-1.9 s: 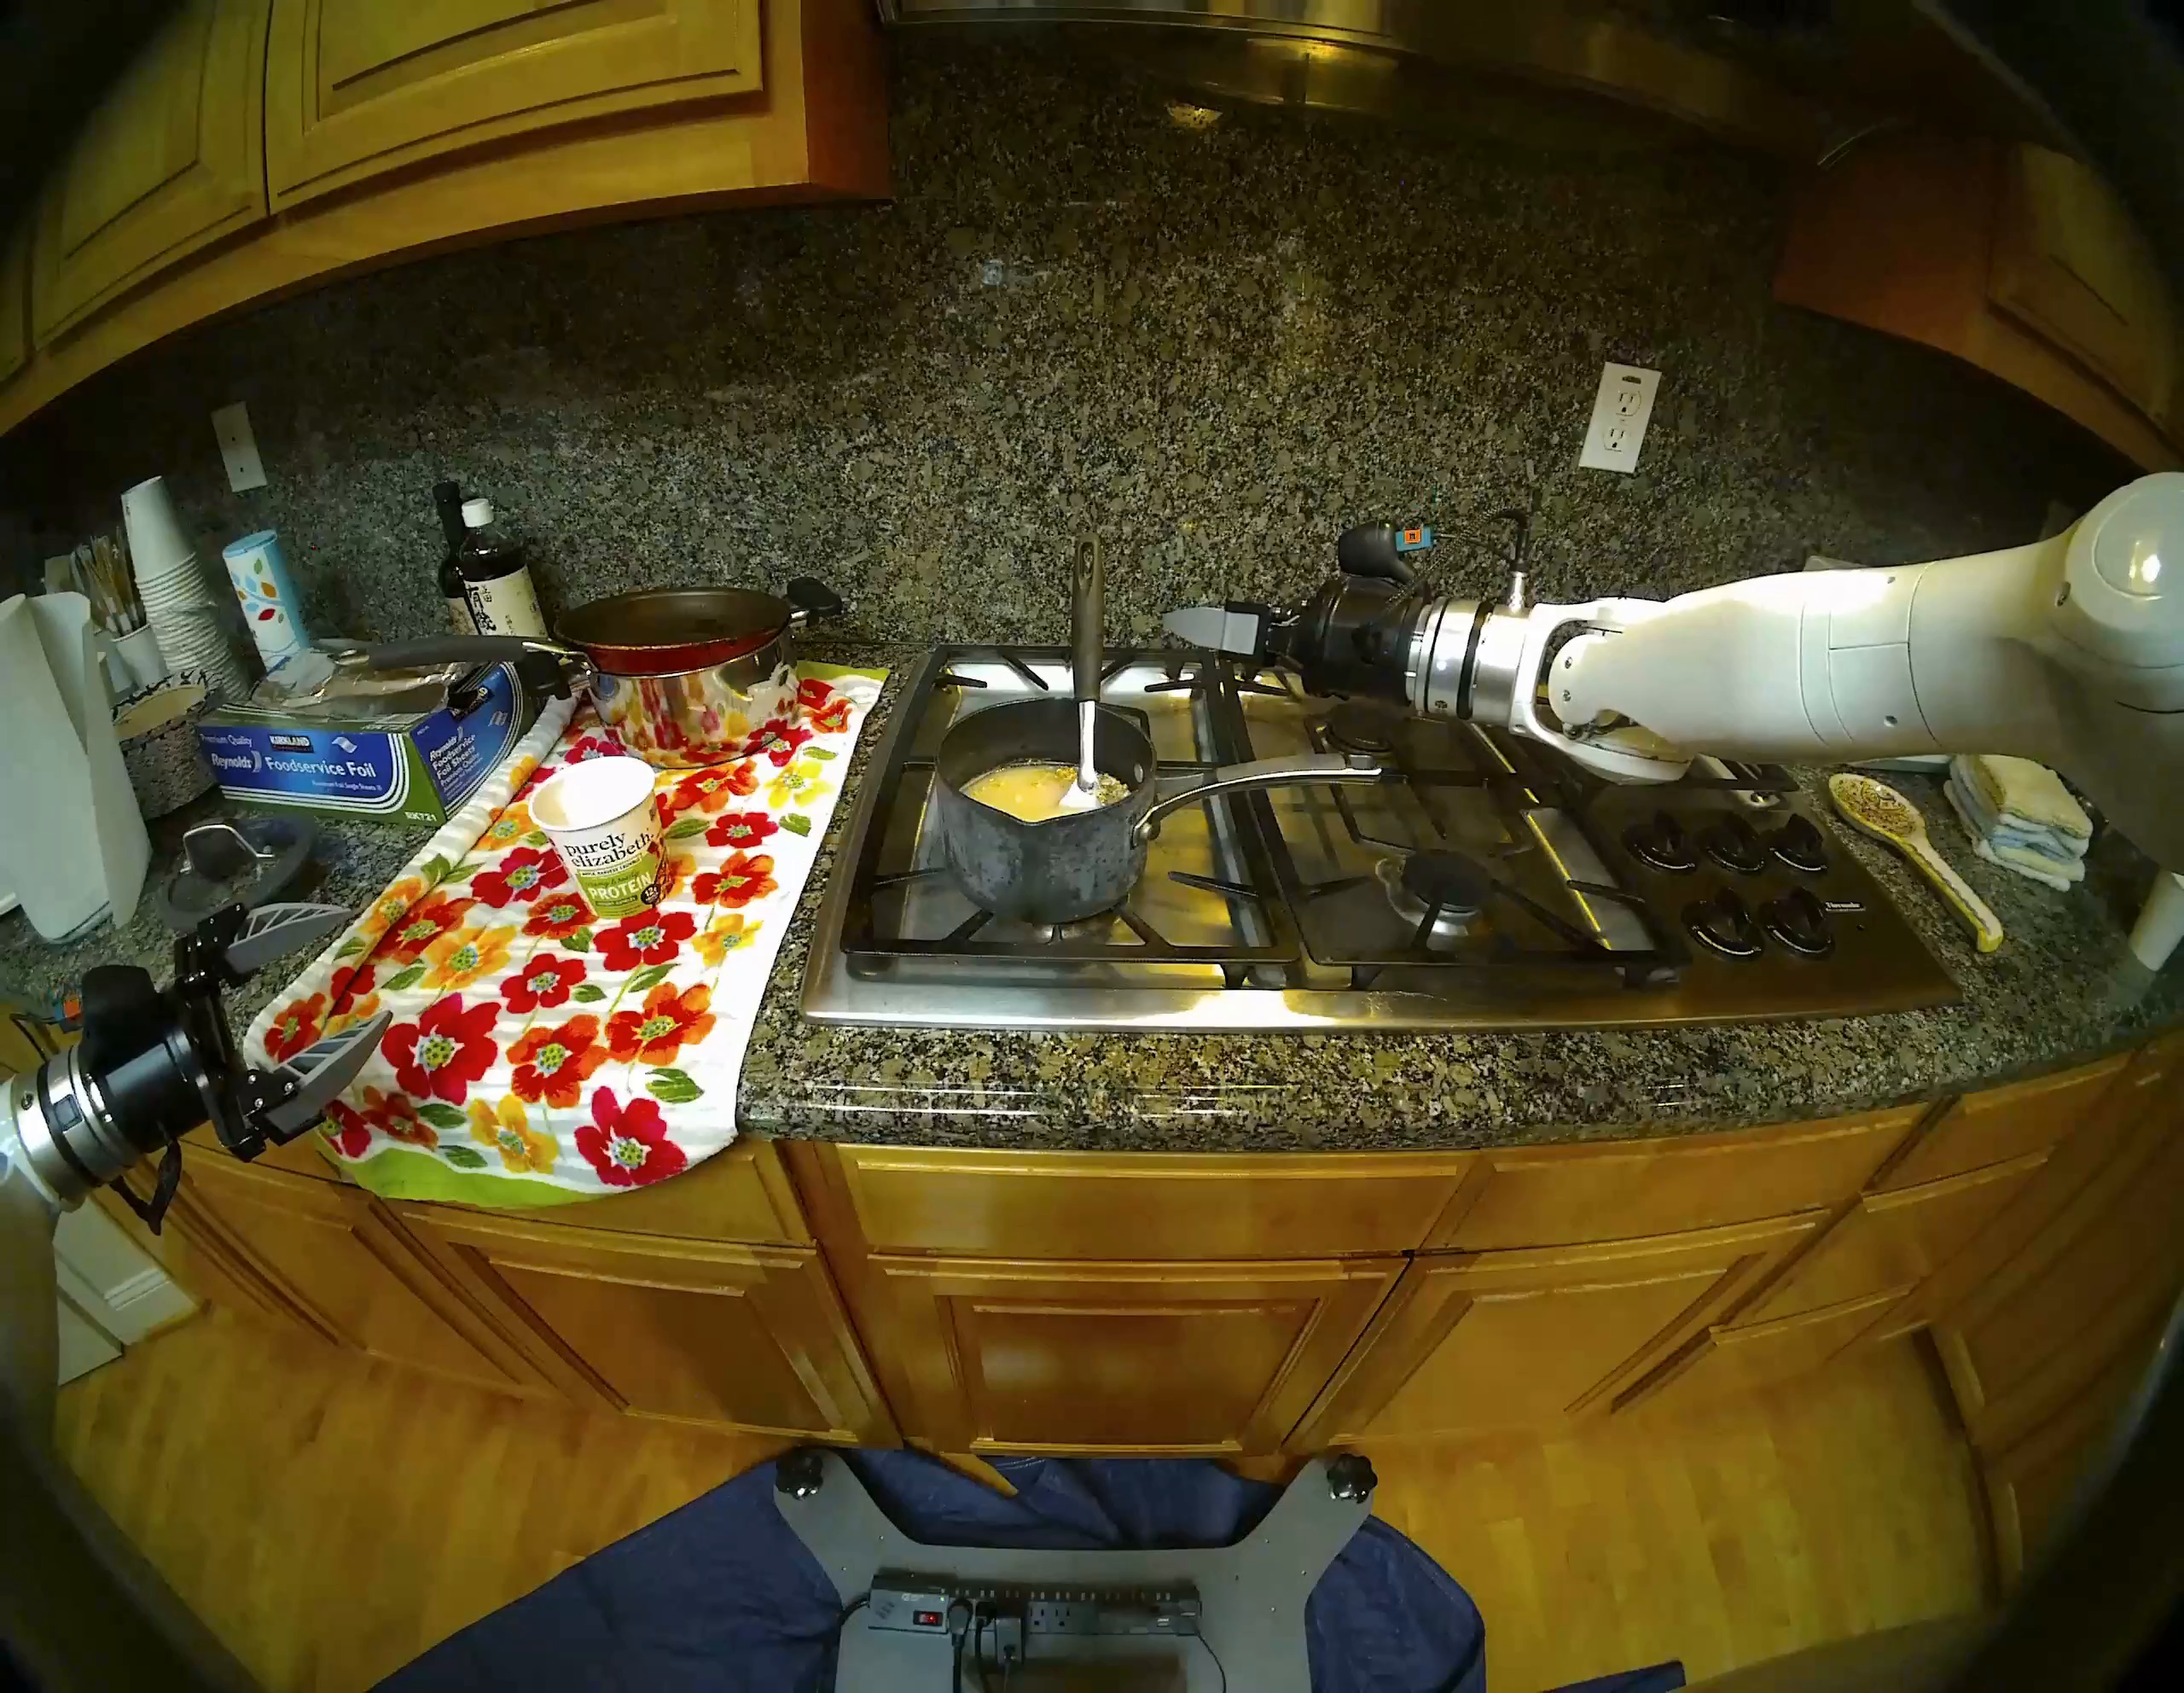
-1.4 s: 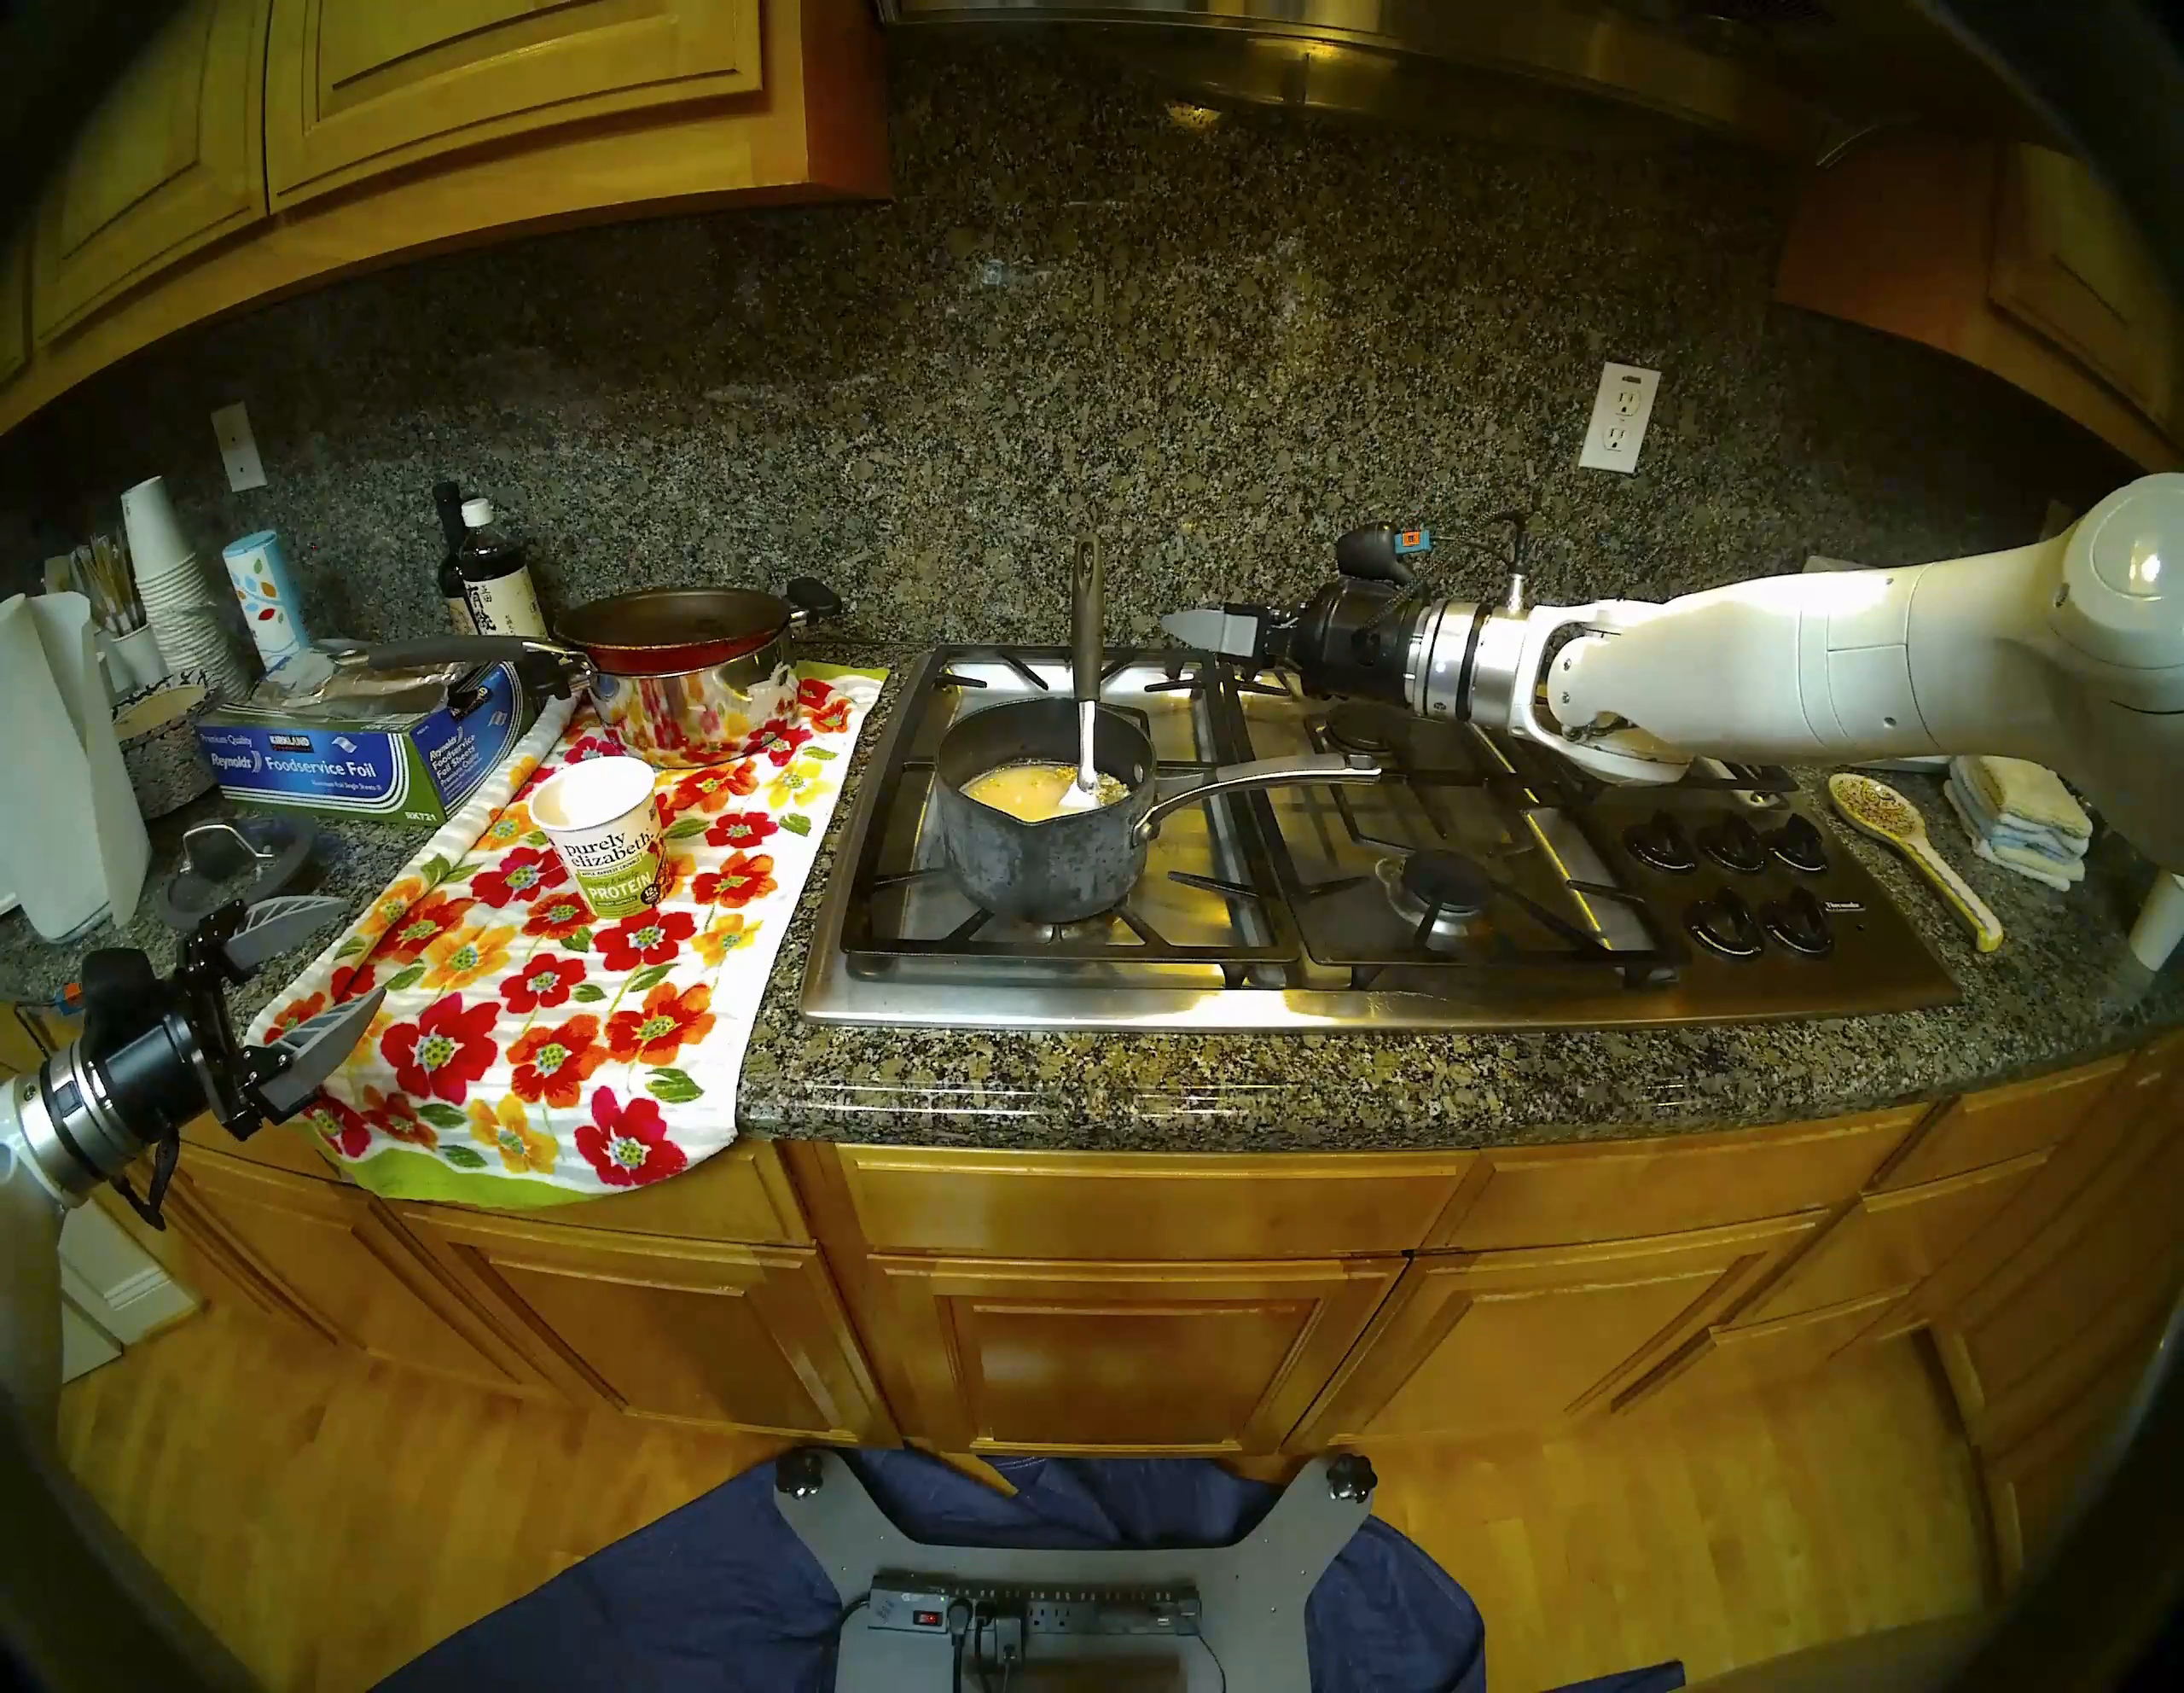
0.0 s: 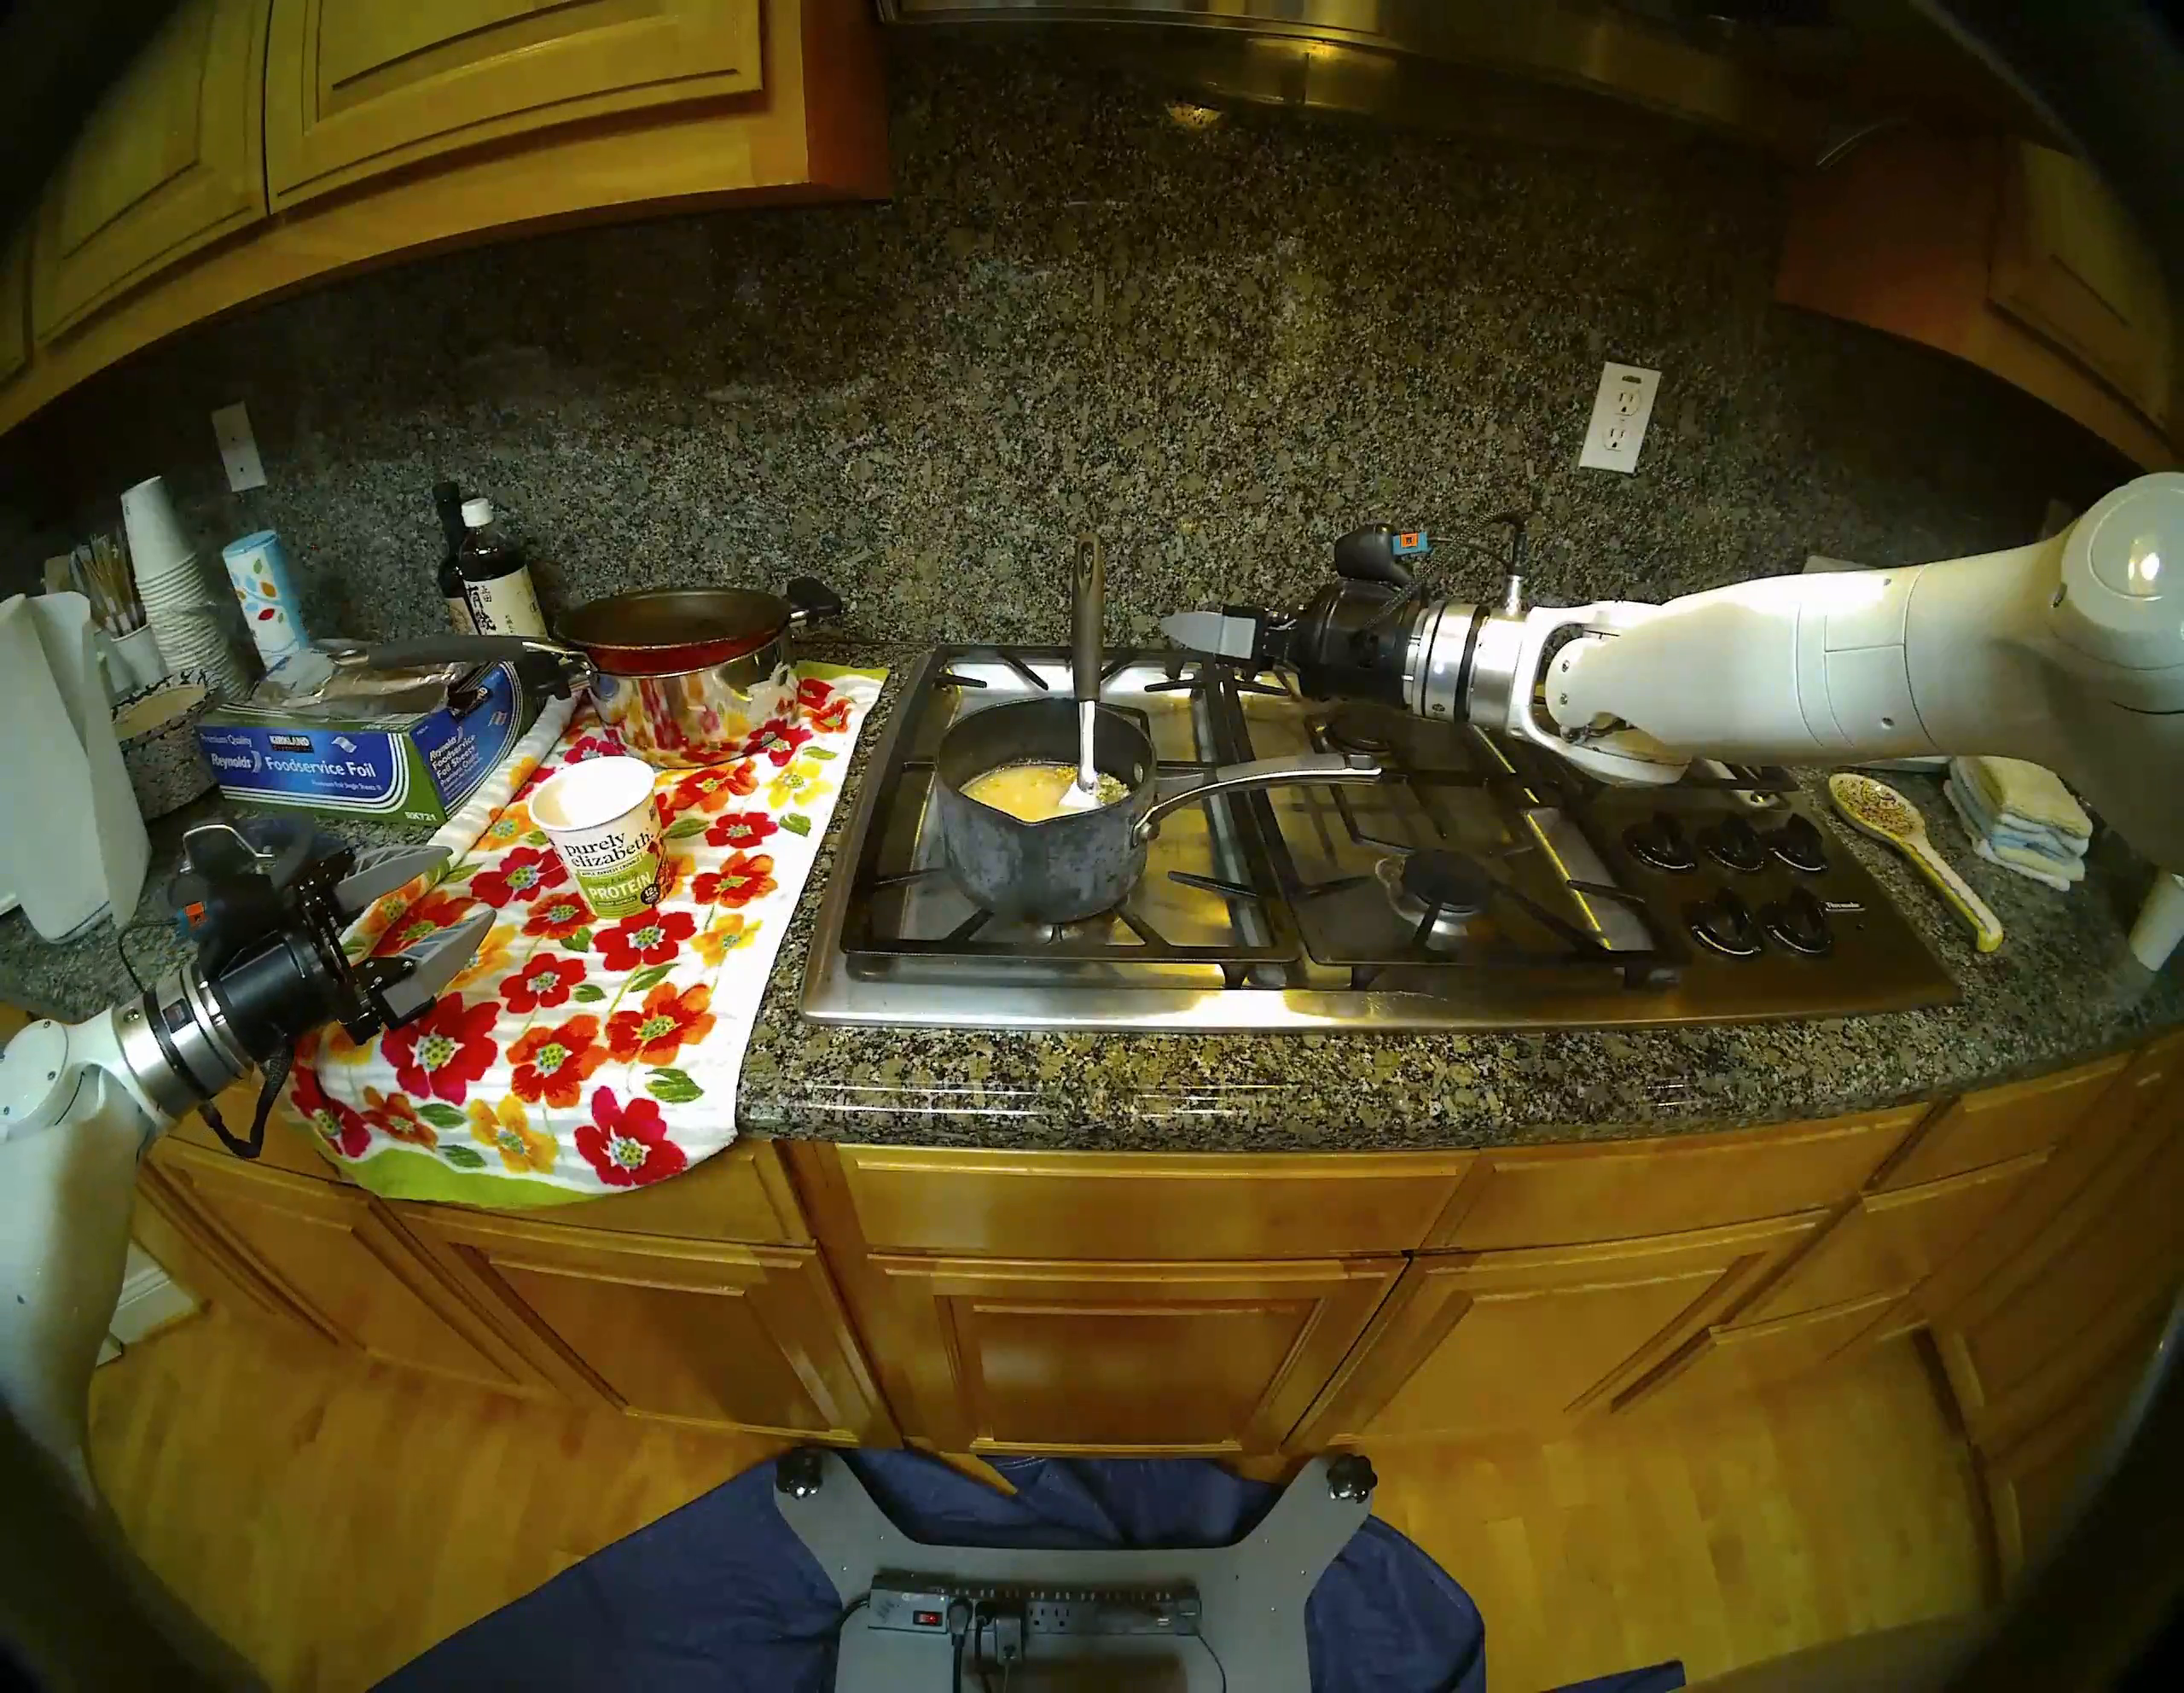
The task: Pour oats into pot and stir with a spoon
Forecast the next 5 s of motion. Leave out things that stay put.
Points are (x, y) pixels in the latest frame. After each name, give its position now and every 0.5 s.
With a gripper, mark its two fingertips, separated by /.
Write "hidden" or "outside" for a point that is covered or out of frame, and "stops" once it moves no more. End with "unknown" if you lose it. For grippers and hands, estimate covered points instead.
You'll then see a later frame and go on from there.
robot's left gripper: (388, 877)/(430, 943) (419, 850)/(461, 913) (457, 845)/(498, 906) (471, 834)/(512, 895) (490, 830)/(532, 892) (510, 847)/(553, 908) (516, 838)/(559, 899) (532, 830)/(574, 892) (548, 817)/(590, 878) (550, 829)/(577, 871) (561, 814)/(585, 863)

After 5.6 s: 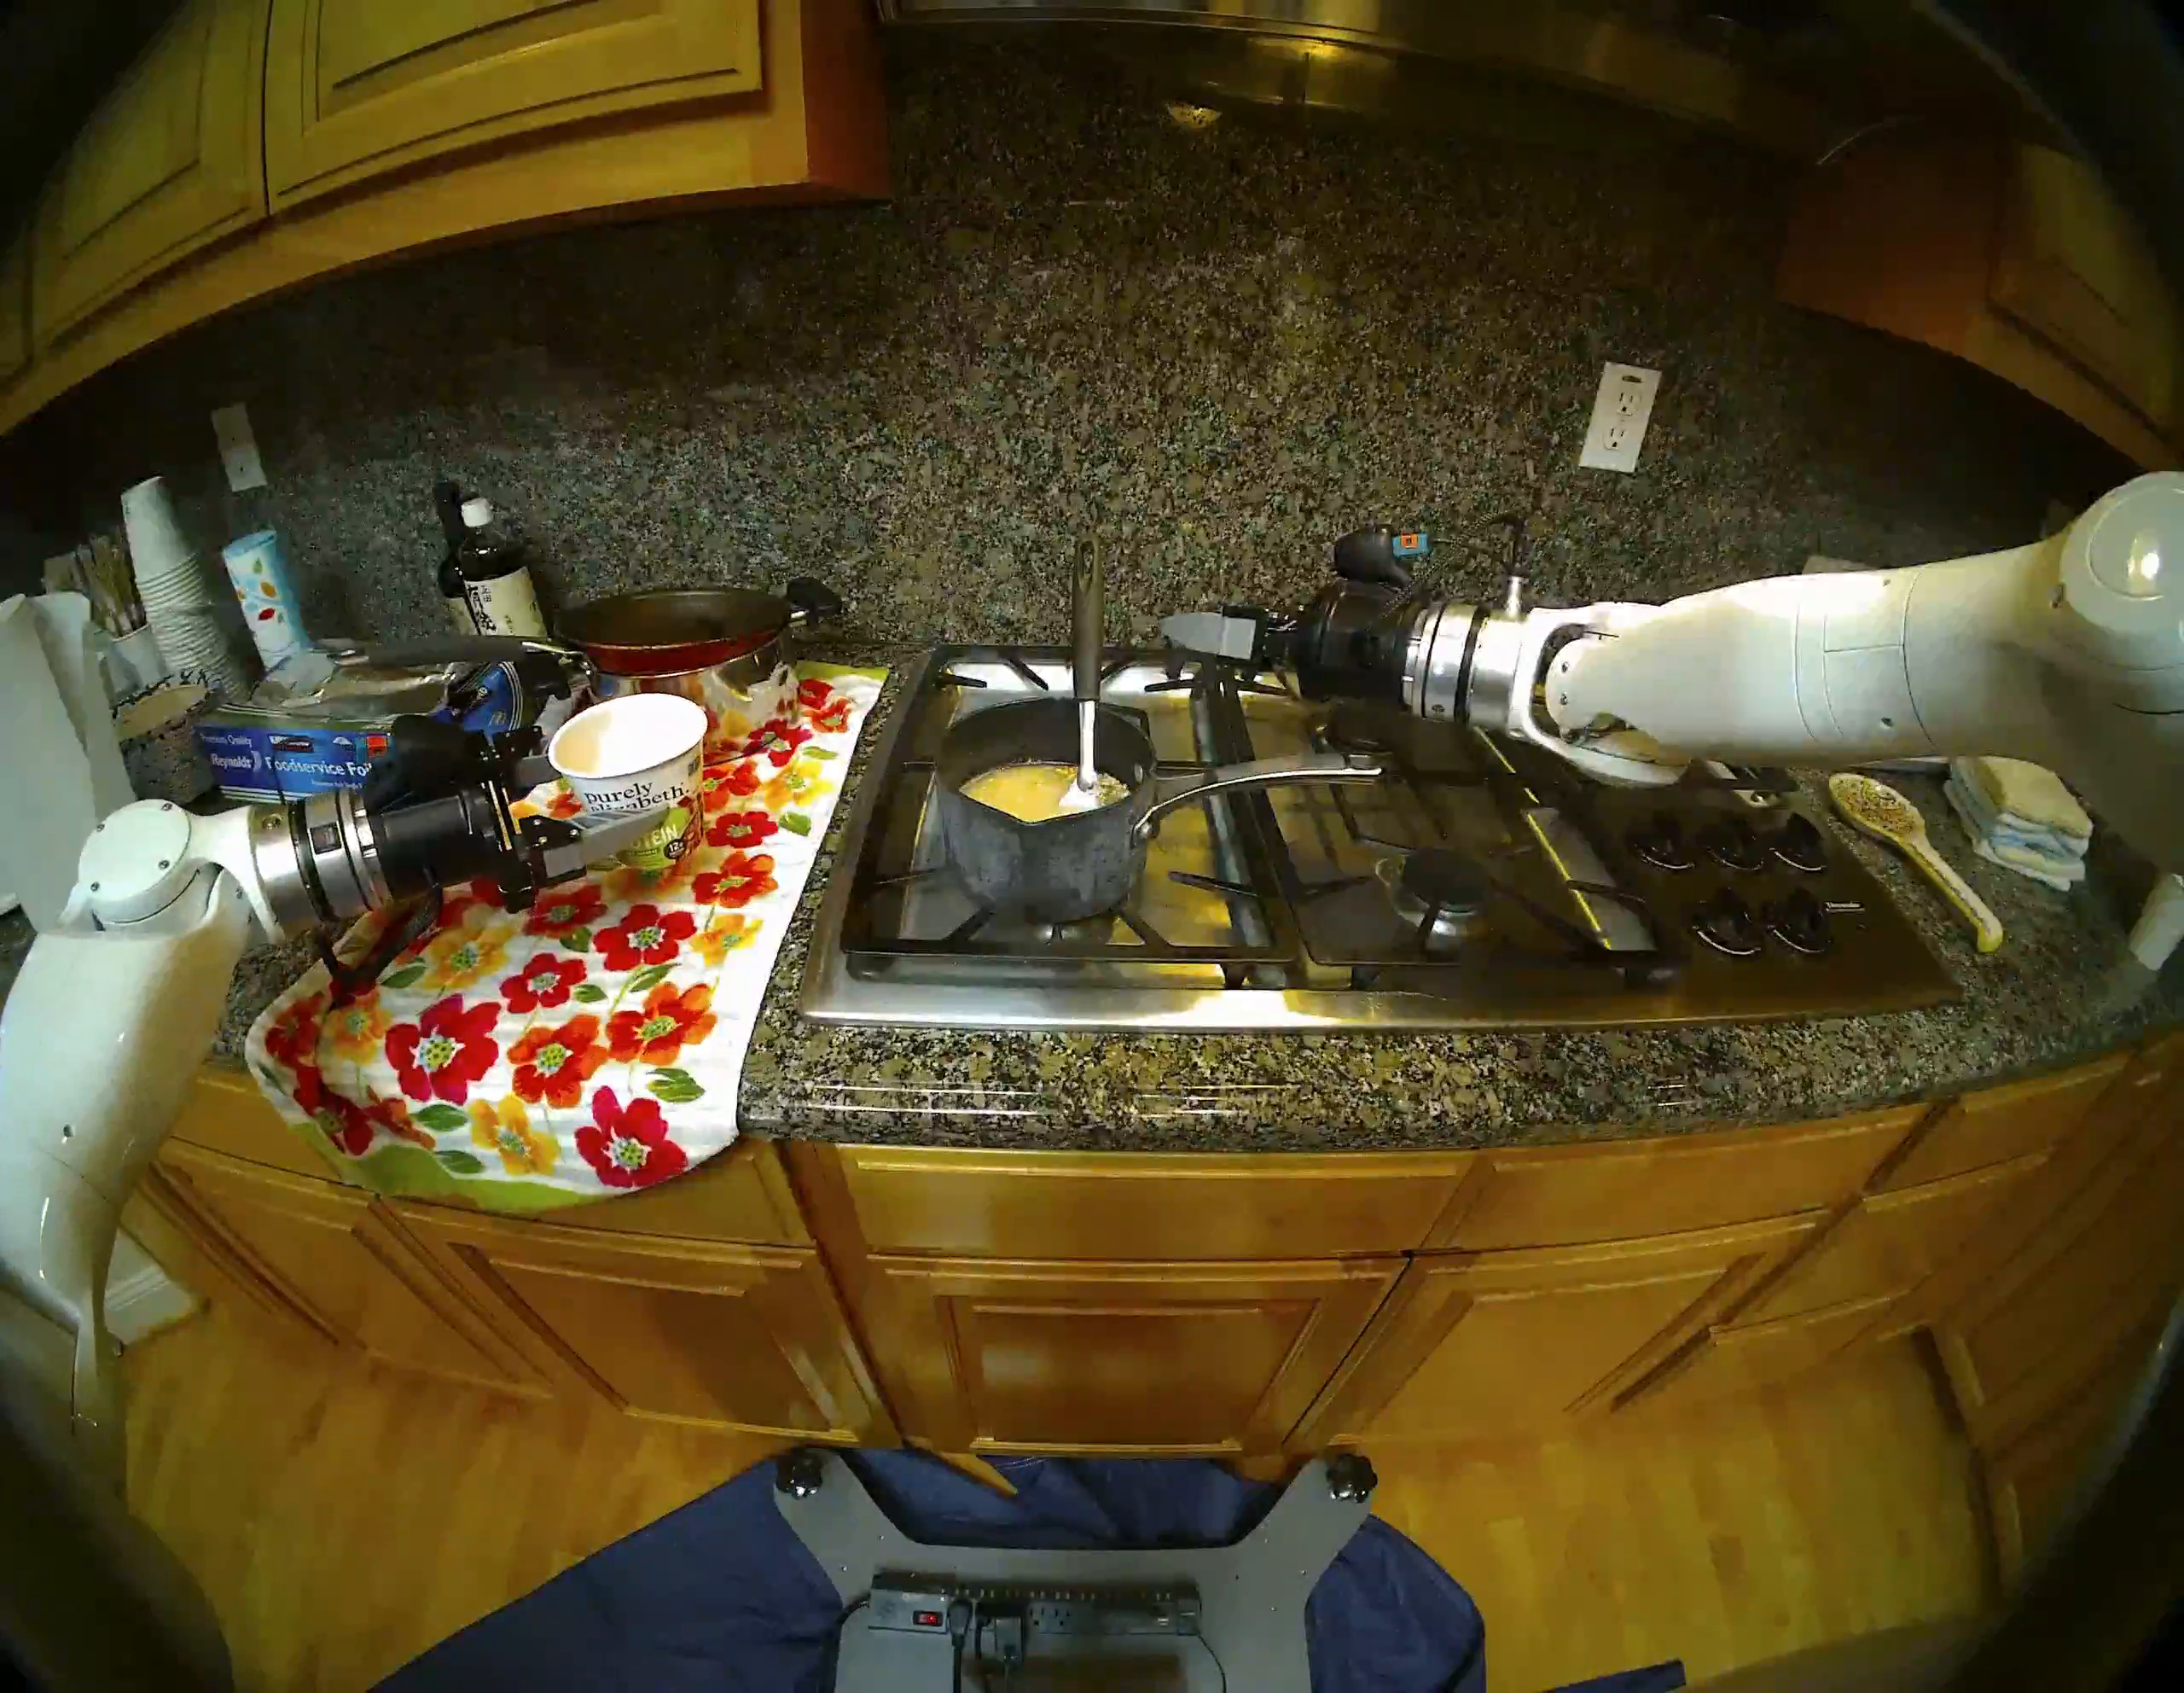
white paper oatmeal cup: (638, 782) (655, 748) (676, 713) (723, 676) (775, 649) (850, 652) (919, 660) (941, 664) (952, 655) (952, 638) (968, 635)
robot's left gripper: (579, 761)/(600, 814) (587, 722)/(607, 777) (615, 678)/(632, 737) (662, 642)/(681, 702) (719, 614)/(741, 674) (802, 614)/(820, 678) (874, 625)/(884, 692) (903, 623)/(901, 695) (914, 609)/(909, 682) (910, 588)/(902, 663) (928, 582)/(917, 660)

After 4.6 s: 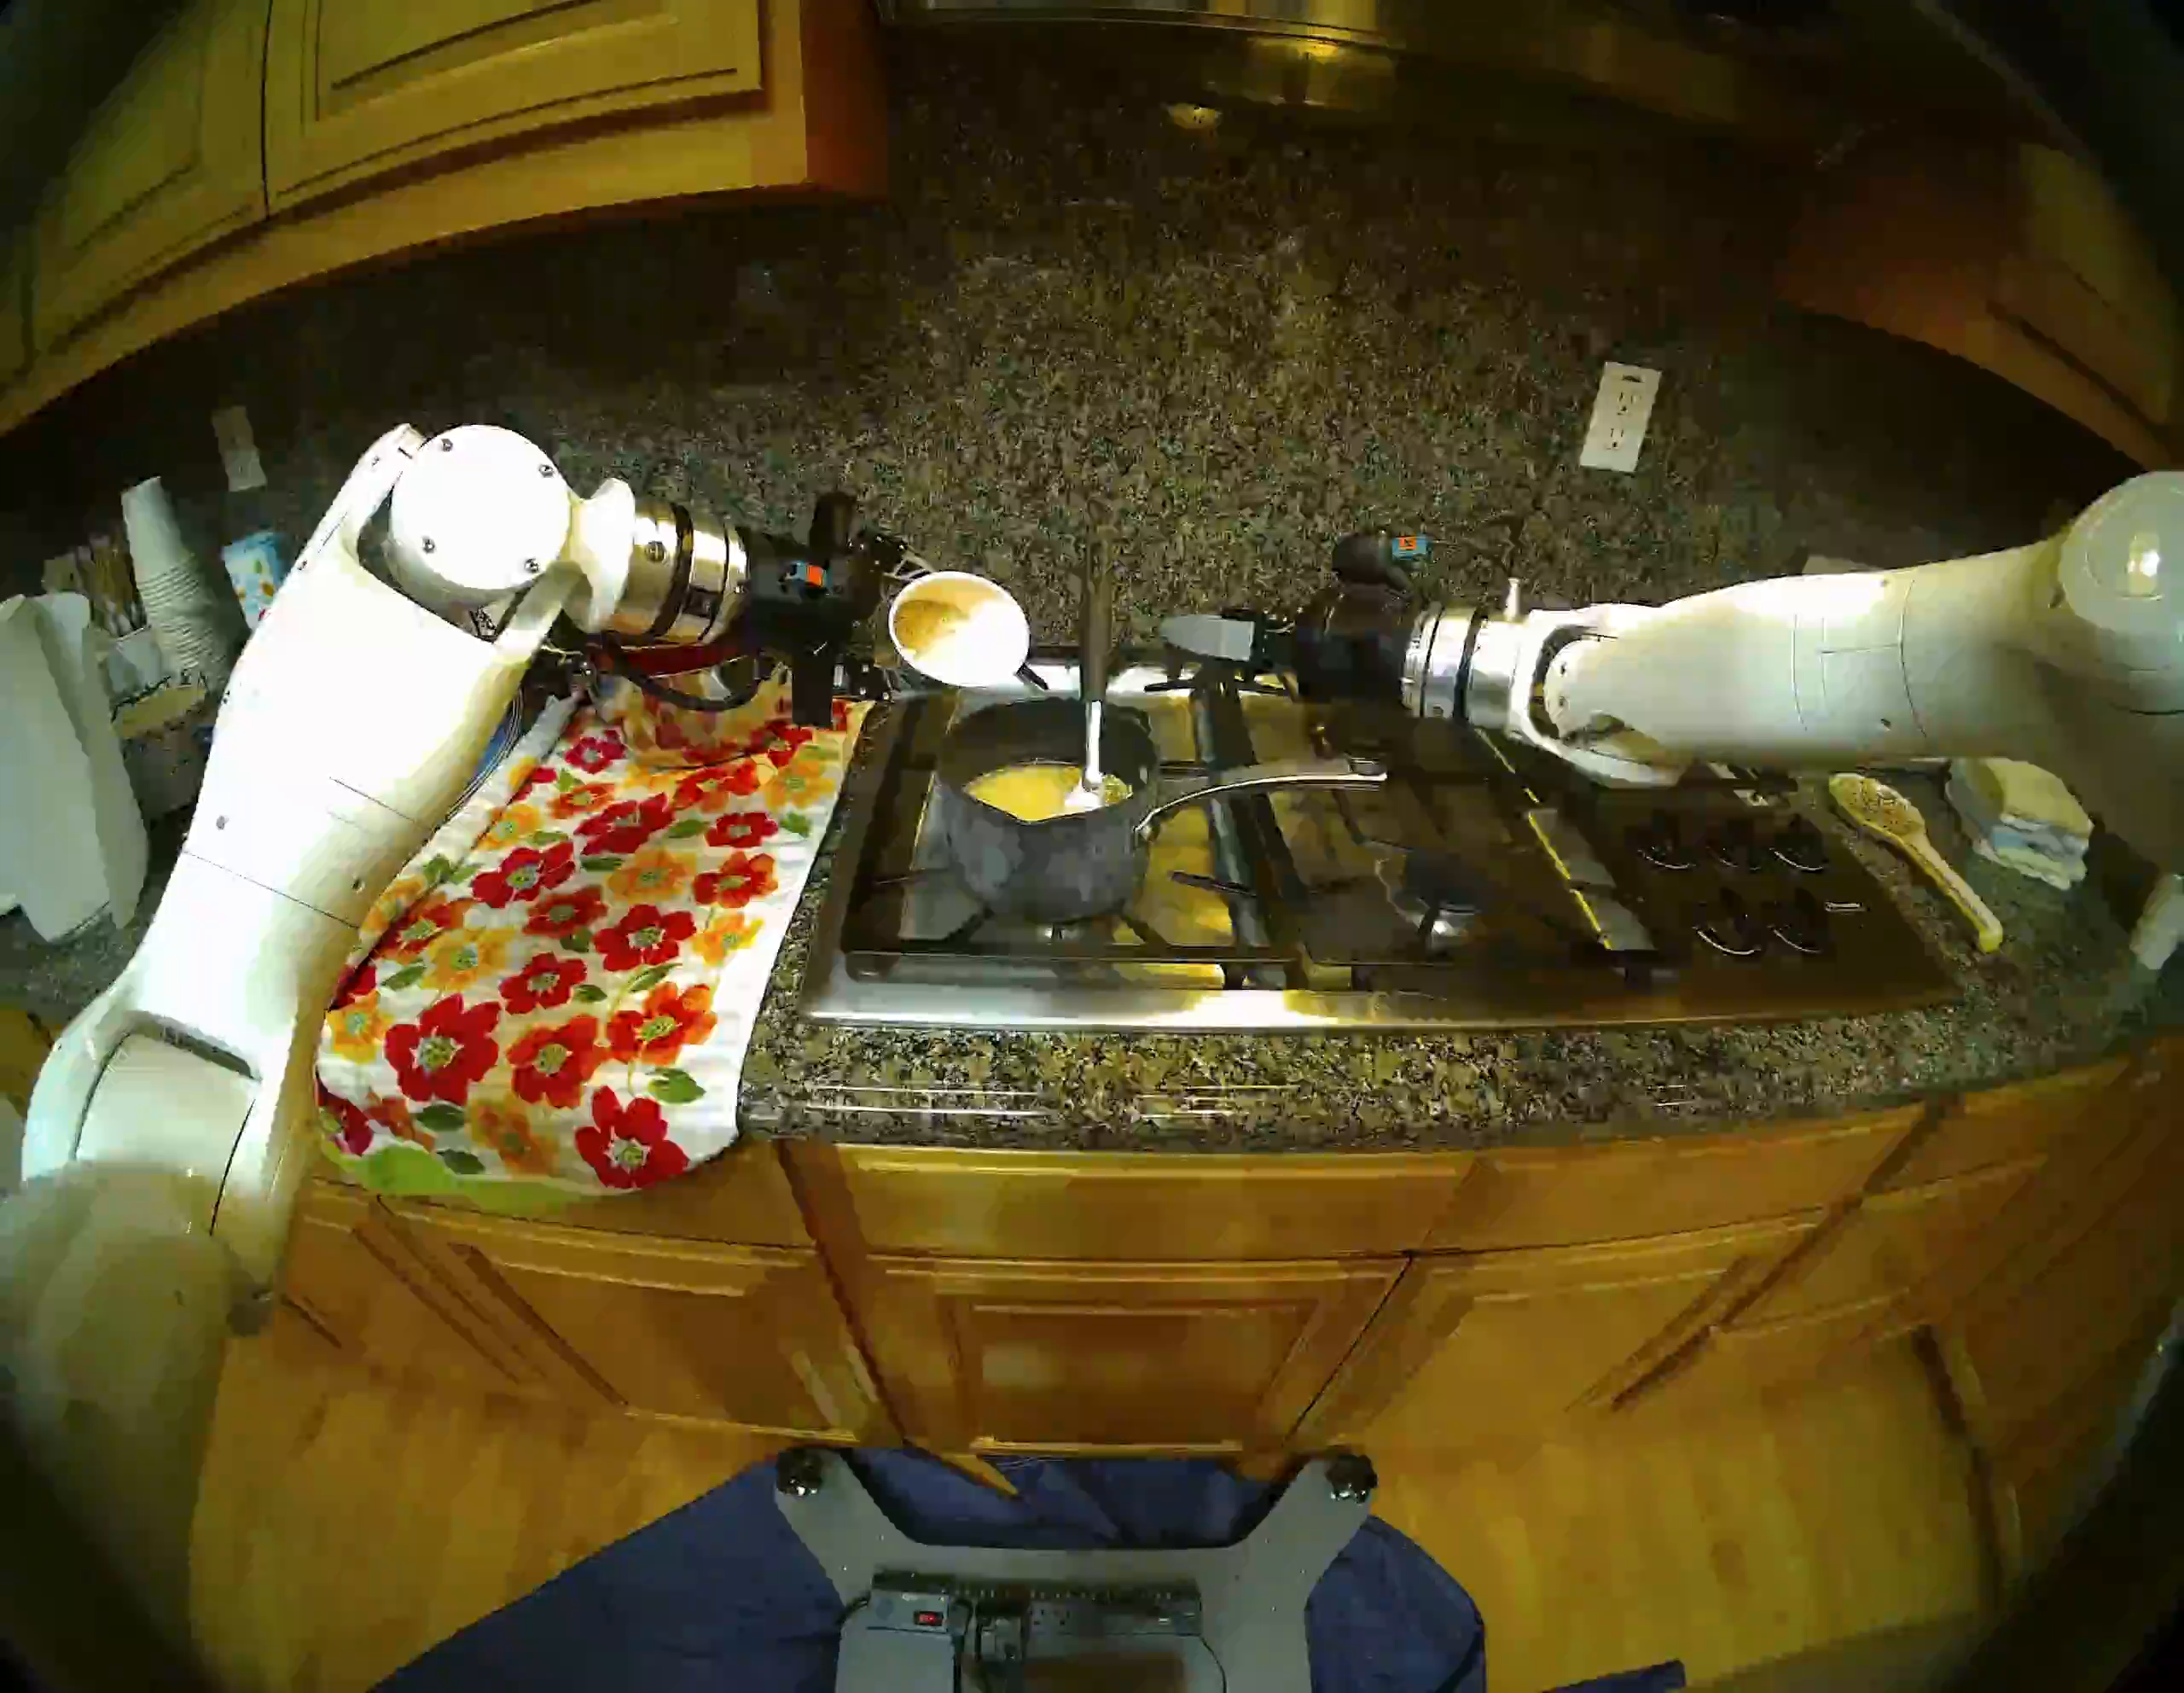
white paper oatmeal cup: (952, 635) (973, 635) (983, 662) (984, 662) (986, 662) (992, 659) (988, 653) (986, 652) (995, 649) (1007, 645) (1014, 643)
robot's left gripper: (911, 585)/(902, 661) (934, 584)/(923, 662) (942, 611)/(926, 687) (940, 611)/(919, 684) (952, 610)/(930, 679) (963, 610)/(937, 676) (962, 613)/(933, 675) (962, 619)/(932, 677) (975, 619)/(943, 676) (990, 627)/(953, 677) (996, 637)/(958, 681)

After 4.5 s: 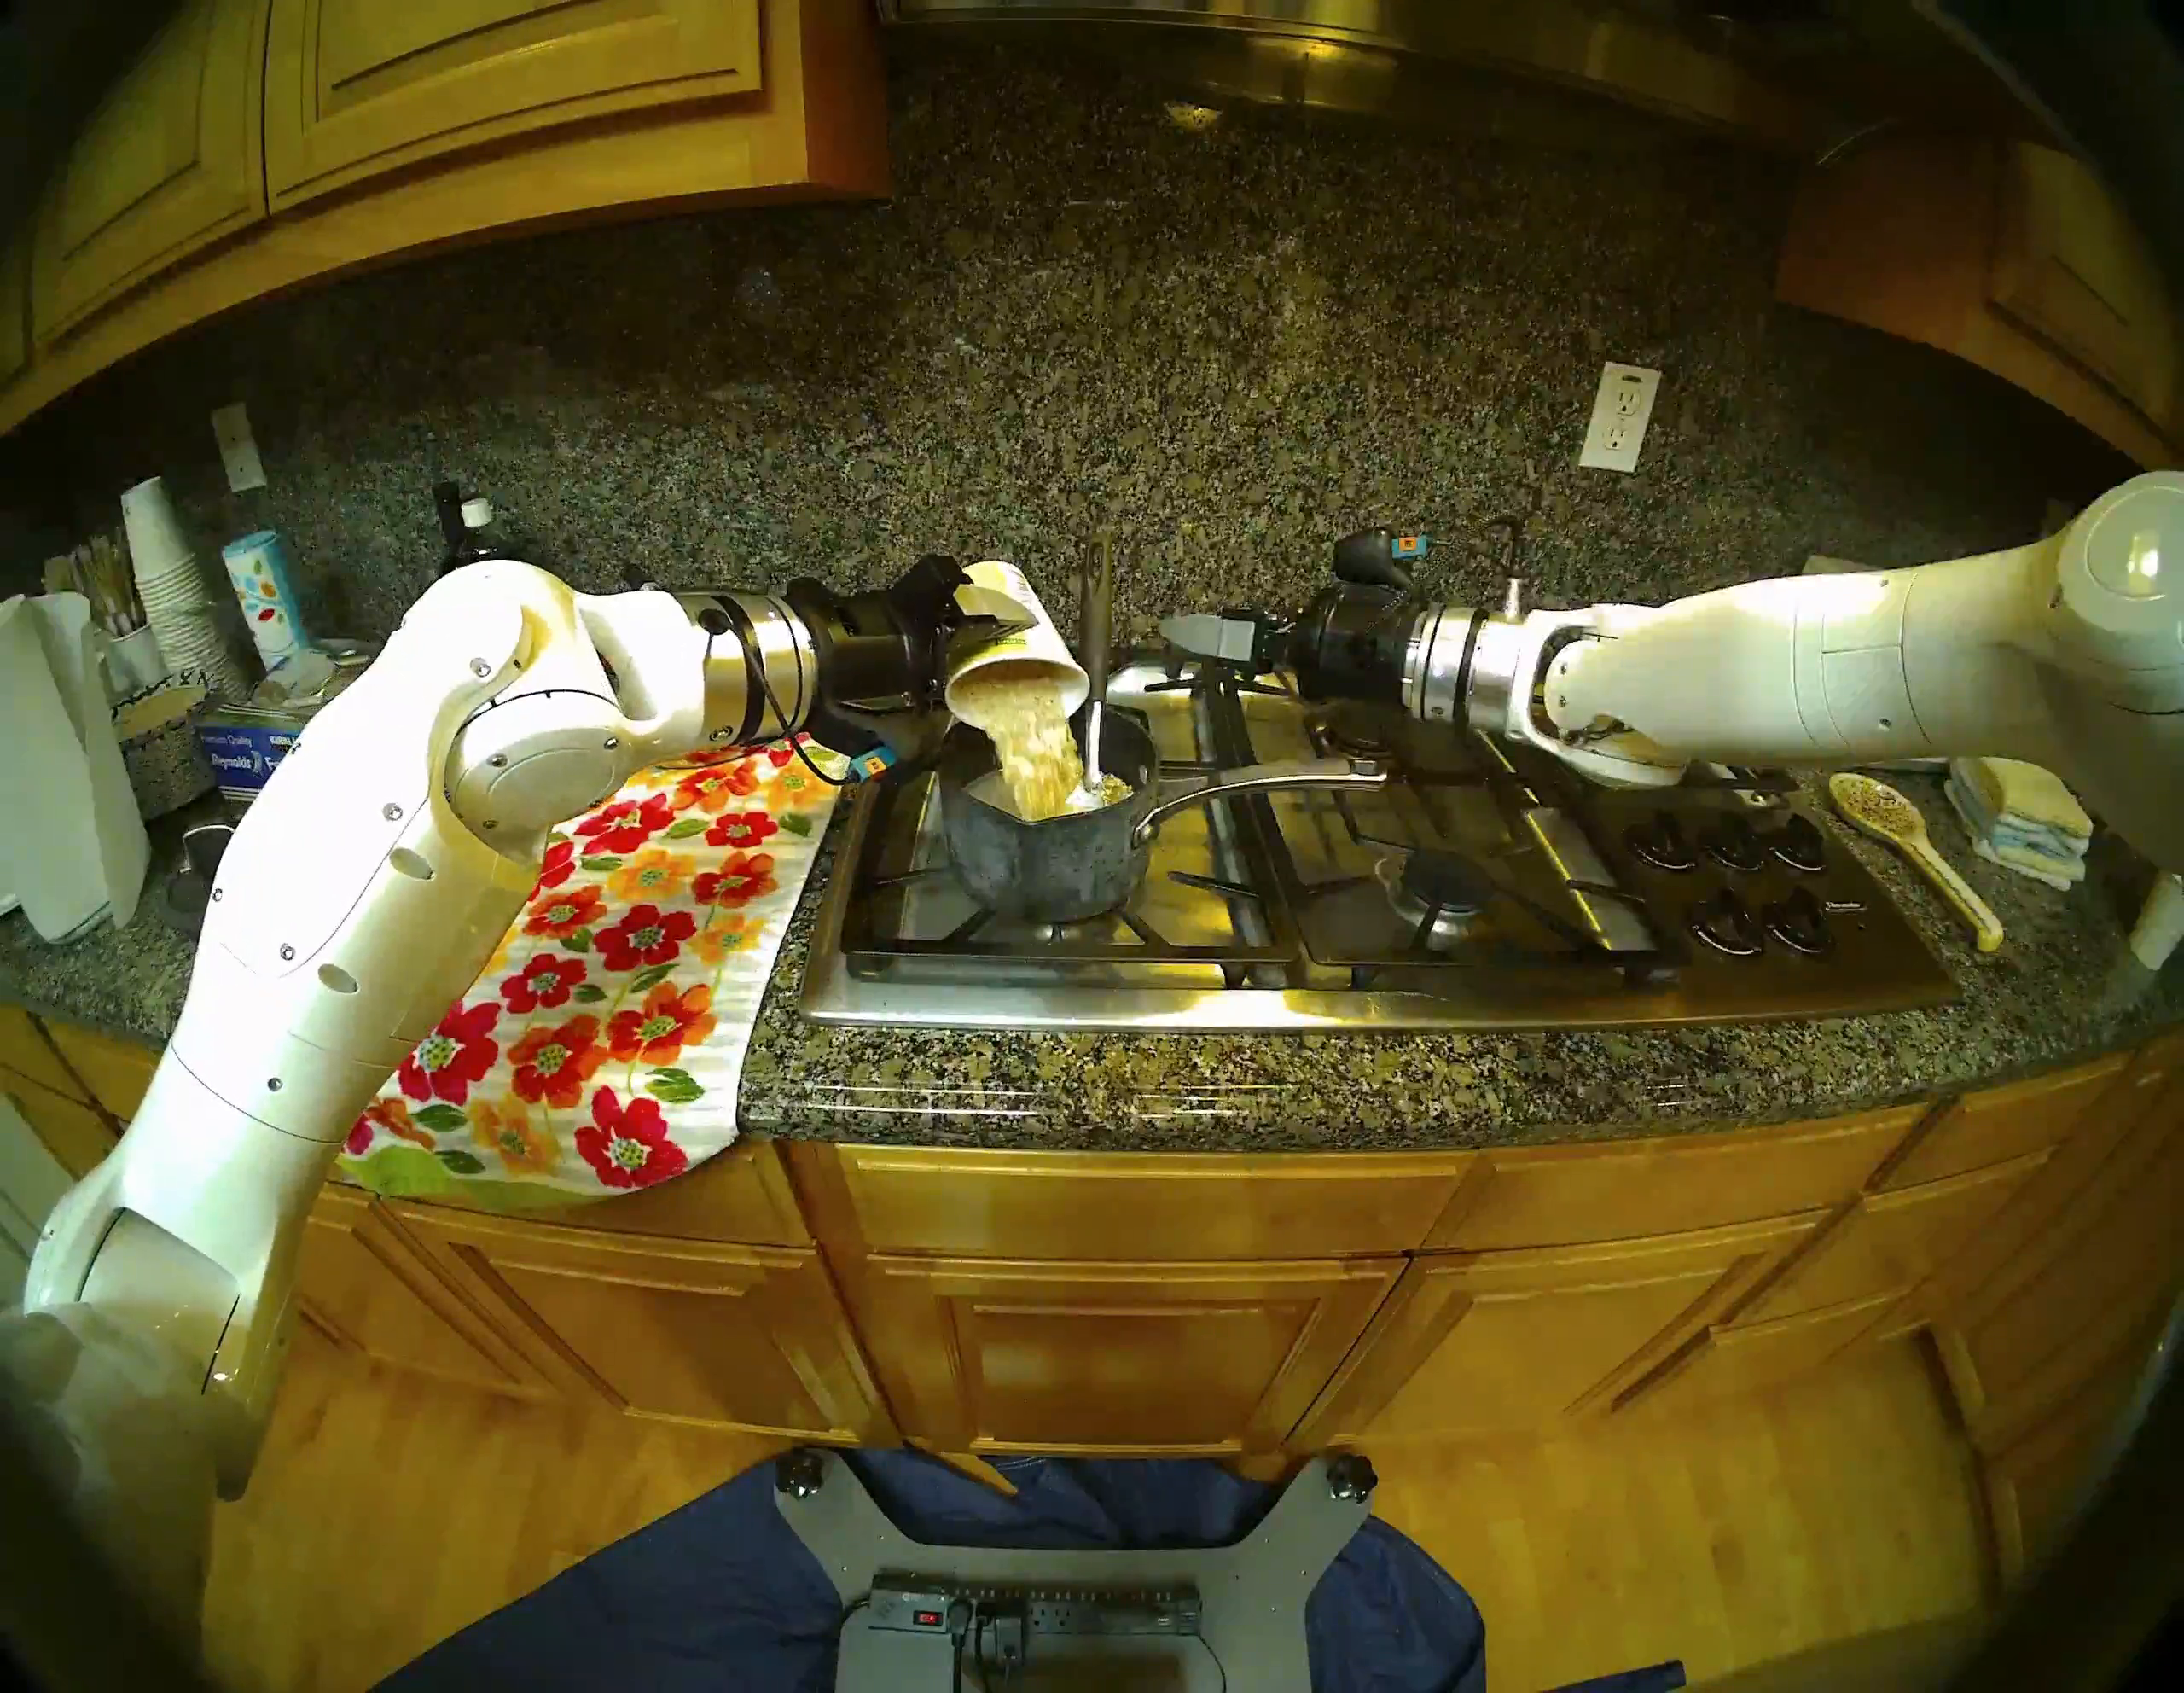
white paper oatmeal cup: (1007, 645) (1014, 643) (1021, 640) (1029, 641) (1037, 655) (1039, 666) (1048, 649) (1054, 599) (1061, 550) (1026, 528) (984, 523)
robot's left gripper: (990, 627)/(953, 677) (996, 637)/(958, 681) (1003, 636)/(963, 672) (1016, 649)/(974, 674) (1023, 669)/(981, 684) (1016, 690)/(975, 697) (1026, 669)/(988, 673) (1030, 609)/(1002, 642) (1013, 539)/(1001, 596) (967, 503)/(969, 576) (919, 489)/(935, 571)

